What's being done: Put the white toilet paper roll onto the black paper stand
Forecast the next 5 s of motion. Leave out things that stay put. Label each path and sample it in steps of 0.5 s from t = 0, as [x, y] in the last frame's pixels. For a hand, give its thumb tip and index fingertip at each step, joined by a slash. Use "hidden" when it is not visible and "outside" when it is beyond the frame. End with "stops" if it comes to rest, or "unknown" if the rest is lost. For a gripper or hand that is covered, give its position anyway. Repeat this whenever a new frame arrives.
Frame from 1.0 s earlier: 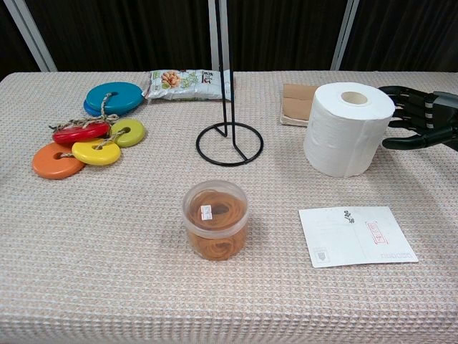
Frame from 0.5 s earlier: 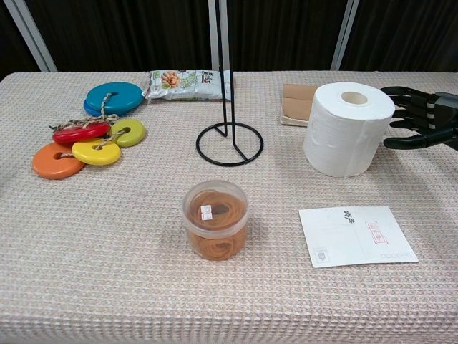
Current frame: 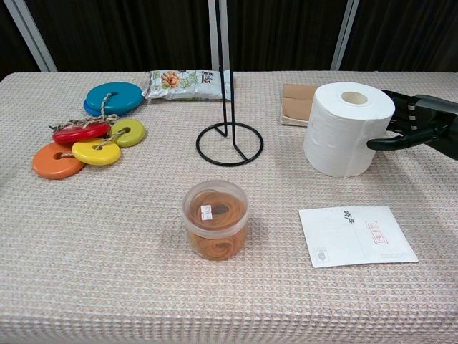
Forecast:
white toilet paper roll: [348, 129] [348, 131] [354, 109] [345, 13] hidden hidden [225, 0] [217, 7] [226, 33] [230, 81] [235, 115]
black robot hand: [368, 144]/[369, 93] [362, 137]/[363, 92] [366, 113]/[374, 72] outside outside outside outside outside [234, 17]/[240, 3] [255, 48]/[262, 11] [286, 55]/[296, 14]

